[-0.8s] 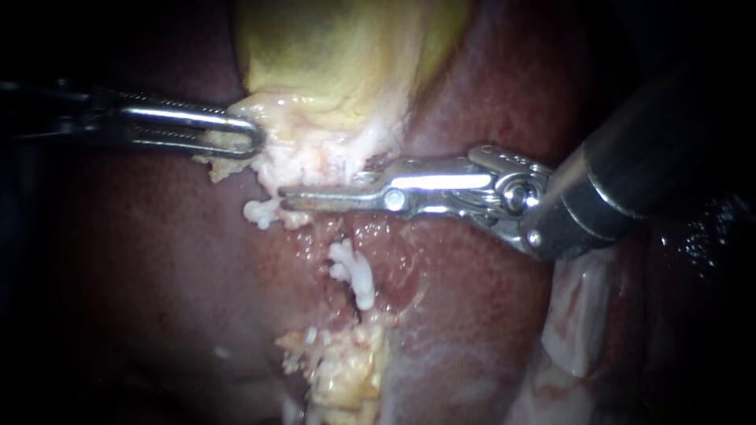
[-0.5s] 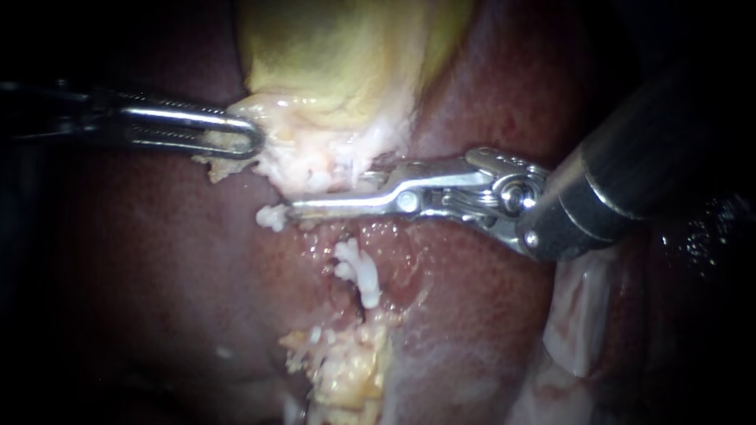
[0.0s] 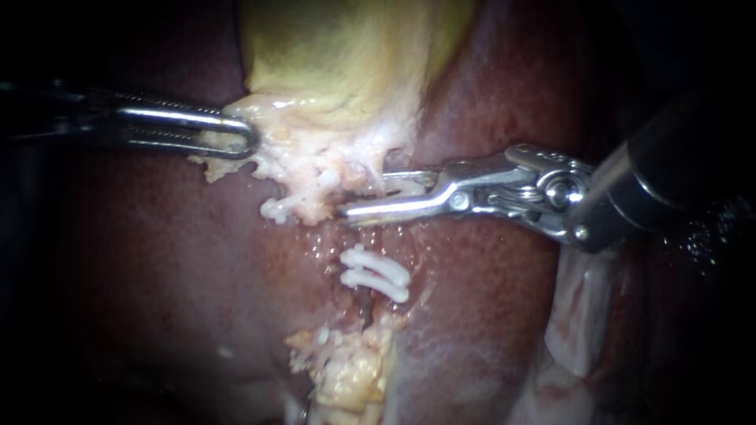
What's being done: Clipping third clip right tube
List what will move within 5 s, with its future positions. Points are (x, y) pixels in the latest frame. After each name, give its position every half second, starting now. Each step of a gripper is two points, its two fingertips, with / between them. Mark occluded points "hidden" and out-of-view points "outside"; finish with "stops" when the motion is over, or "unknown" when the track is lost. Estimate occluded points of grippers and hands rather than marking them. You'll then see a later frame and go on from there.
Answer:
white surgical clip: (387, 197) (402, 198) (416, 199) (380, 236) (374, 223) (374, 216) (377, 214) (373, 241) (372, 259) (371, 256) (374, 251)
white surgical clip: (378, 264) (376, 262) (373, 260) (374, 274) (373, 271) (374, 270) (377, 271) (376, 289) (376, 298) (376, 294) (376, 289)
white surgical clip: (373, 283) (372, 282) (371, 280) (372, 289) (371, 289) (372, 289) (374, 290) (373, 301) (373, 306) (372, 302) (373, 298)
right gripper: (338, 216)/(352, 178) (354, 218)/(366, 181) (370, 220)/(380, 184) (343, 263)/(340, 220) (333, 248)/(329, 205) (331, 239)/(325, 198) (331, 238)/(324, 198) (330, 265)/(324, 229) (332, 281)/(327, 247) (331, 279)/(326, 243) (335, 276)/(329, 235)

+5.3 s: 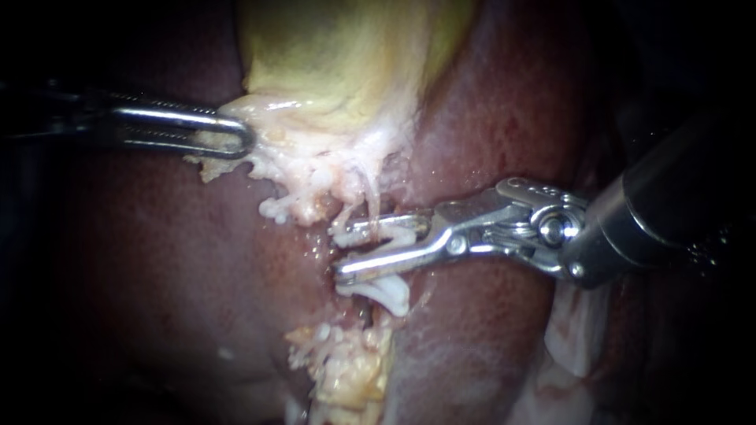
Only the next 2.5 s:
white surgical clip: (376, 248) (373, 235) (372, 219) (367, 214) (359, 208) (353, 201)
white surgical clip: (377, 287) (376, 280) (373, 271) stops
right gripper: (337, 274)/(331, 230) (336, 262)/(330, 218) (331, 245)/(325, 203) (325, 237)/(320, 199) (316, 221)/(315, 198) (312, 203)/(314, 195)

